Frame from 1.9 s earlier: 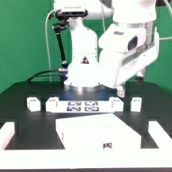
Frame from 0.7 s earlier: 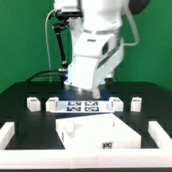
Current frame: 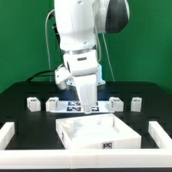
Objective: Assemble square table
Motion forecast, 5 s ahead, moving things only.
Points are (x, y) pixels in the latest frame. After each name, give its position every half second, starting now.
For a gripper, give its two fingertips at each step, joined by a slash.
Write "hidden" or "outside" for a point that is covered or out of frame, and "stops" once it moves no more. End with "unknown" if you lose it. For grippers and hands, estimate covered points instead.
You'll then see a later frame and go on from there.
white square tabletop: (96, 132) (96, 132) (96, 132) (96, 132) (97, 132) (104, 133) (120, 136) (124, 138) stops
gripper: (87, 112)/(82, 101) (76, 119)/(64, 111) (82, 124)/(73, 115) (81, 126)/(76, 120) (78, 123)/(77, 122) (79, 123)/(78, 122) (109, 125)/(109, 124) (111, 128)/(111, 124) (113, 132)/(110, 119) (113, 133)/(110, 118) (109, 106)/(114, 95)

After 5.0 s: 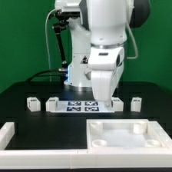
white table leg: (136, 104) (136, 104) (136, 104) (136, 104) (136, 104) (136, 104) (136, 104) (136, 104) (137, 103) (138, 102) (137, 87)
gripper: (109, 106)/(114, 95) (113, 99)/(127, 90) (121, 97)/(142, 92) (124, 96)/(146, 93) (127, 95)/(148, 93) (130, 96)/(150, 96) (130, 100)/(150, 100) (129, 103)/(149, 103) (135, 103)/(143, 103) (134, 100)/(143, 100) (131, 83)/(141, 82)

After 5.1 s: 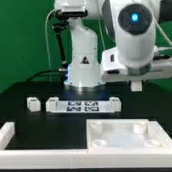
white table leg: (136, 84) (130, 73) (128, 78) (135, 78) (144, 81) (151, 90) (160, 96) (161, 104) (160, 108) (155, 115) (153, 121)
gripper: (131, 84)/(141, 83) (124, 73)/(134, 71) (123, 76)/(134, 74) (134, 73)/(146, 72) (138, 77)/(150, 76) (148, 93)/(160, 90) (152, 94)/(164, 92) (153, 100)/(165, 98) (152, 107)/(165, 104) (147, 112)/(159, 110) (145, 119)/(158, 117)

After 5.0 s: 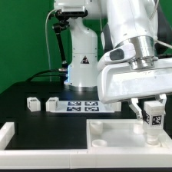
white table leg: (153, 121) (154, 123) (154, 125) (154, 126) (154, 126) (154, 126) (154, 126) (156, 126) (157, 126) (155, 126) (155, 126)
gripper: (145, 119)/(158, 117) (146, 123)/(158, 121) (146, 124)/(158, 123) (138, 126)/(165, 122) (135, 122)/(163, 118) (139, 120)/(166, 114) (143, 119)/(170, 111) (149, 118)/(169, 114) (152, 117)/(167, 115) (149, 117)/(162, 118) (148, 117)/(164, 120)

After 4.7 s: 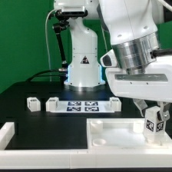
white table leg: (155, 126) (155, 126) (155, 126) (155, 126) (153, 126) (150, 126) (147, 127) (146, 128) (145, 128) (146, 127) (149, 127)
gripper: (149, 117)/(161, 119) (143, 119)/(170, 120) (142, 122)/outside (144, 120)/(166, 114) (147, 119)/(161, 116) (140, 118)/(153, 118) (138, 118)/(150, 119) (132, 121)/(164, 116) (132, 127)/(157, 119) (137, 126)/(152, 121) (140, 125)/(153, 123)

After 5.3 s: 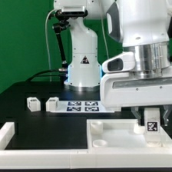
gripper: (146, 126)/(160, 125) (148, 126)/(159, 128) (144, 124)/outside (141, 124)/(170, 120) (142, 126)/(167, 120) (147, 123)/(162, 122) (147, 122)/(158, 125) (154, 121)/(162, 126) (142, 123)/outside (142, 123)/outside (149, 123)/(163, 124)

